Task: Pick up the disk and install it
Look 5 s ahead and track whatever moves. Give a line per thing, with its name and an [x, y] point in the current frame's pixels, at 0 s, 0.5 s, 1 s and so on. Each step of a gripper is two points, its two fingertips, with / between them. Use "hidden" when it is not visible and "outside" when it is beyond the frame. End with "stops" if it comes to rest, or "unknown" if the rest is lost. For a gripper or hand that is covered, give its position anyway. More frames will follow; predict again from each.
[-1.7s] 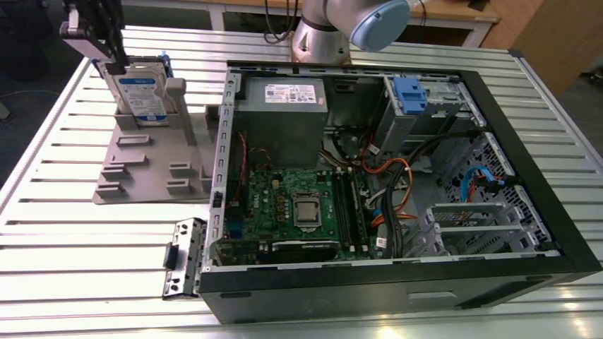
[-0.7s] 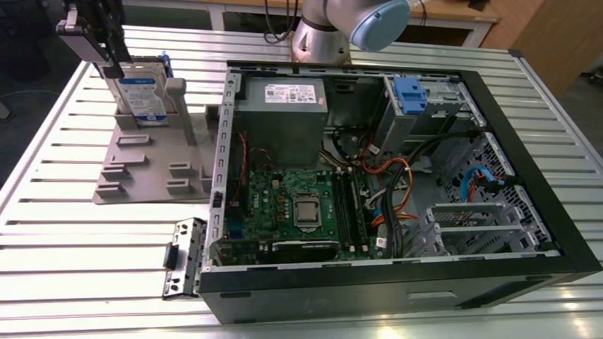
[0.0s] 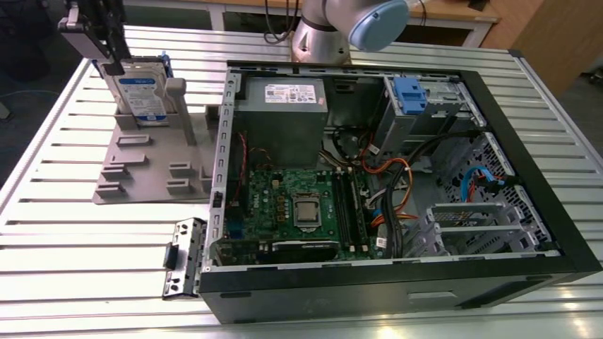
gripper: [124, 58]/[117, 74] [126, 51]/[120, 66] [127, 47]/[121, 62] [124, 50]/[118, 64] [125, 52]/[119, 66] [127, 57]/[121, 71] [129, 61]/[123, 75] [131, 66]/[125, 80] [132, 70]/[127, 84] stops

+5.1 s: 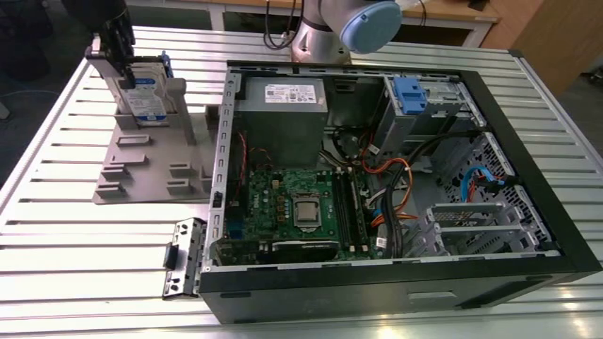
hard disk in blue caddy: [140, 91] [140, 91] [140, 91] [140, 91] [140, 91] [140, 88] [139, 85] [138, 82] [137, 79] [136, 75] [135, 72]
gripper: [134, 74]/[129, 88] [133, 76]/[130, 86] [133, 76]/[130, 86] [133, 76]/[130, 86] [133, 76]/[130, 86] [132, 73]/[128, 83] [131, 70]/[127, 80] [130, 67]/[126, 77] [128, 63]/[125, 73] [127, 60]/[123, 70] [126, 57]/[122, 67]

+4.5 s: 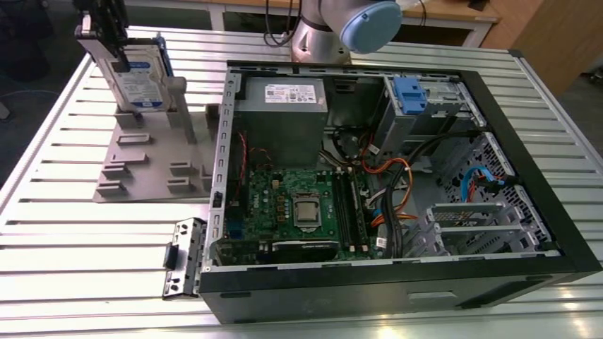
hard disk in blue caddy: [136, 75] [135, 72] [133, 68] [132, 65] [131, 63] [130, 61] [129, 58] [127, 54] [126, 50] [125, 46] [124, 43]
gripper: [127, 60]/[123, 70] [126, 57]/[122, 67] [124, 53]/[120, 63] [123, 50]/[119, 60] [122, 47]/[118, 57] [121, 45]/[117, 55] [119, 42]/[115, 52] [118, 37]/[113, 48] [115, 32]/[111, 42] [114, 28]/[109, 38] [112, 24]/[107, 34]

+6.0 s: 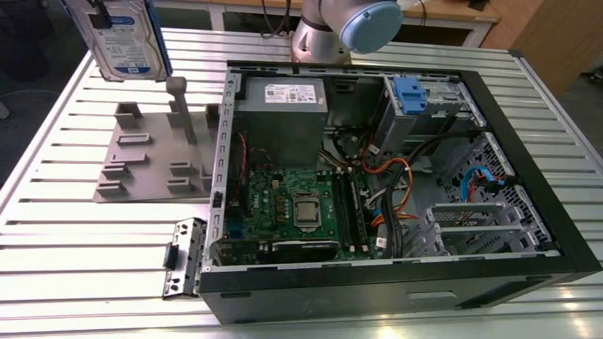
hard disk in blue caddy: [122, 36] [120, 33] [119, 31] [118, 28] [117, 26] [116, 23] [115, 19] [114, 16] [113, 13] [112, 11] [111, 8]
gripper: [109, 17]/[104, 27] [107, 13]/[102, 23] [106, 10]/[101, 20] [104, 6]/[99, 16] [103, 2]/[98, 12] outside/[96, 8] outside/[94, 3] outside outside outside outside

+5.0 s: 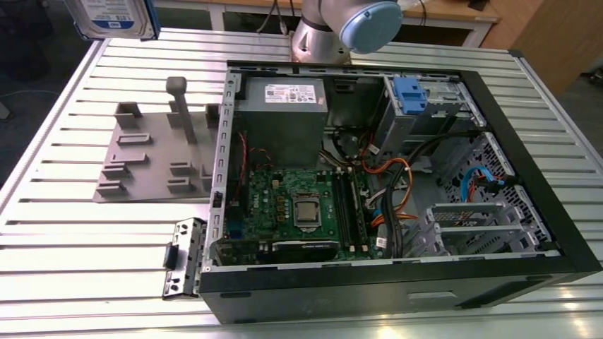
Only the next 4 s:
hard disk in blue caddy: [111, 8] [111, 6] [112, 5] [115, 4] [120, 4] [131, 4] [142, 4] [154, 5] [161, 5]

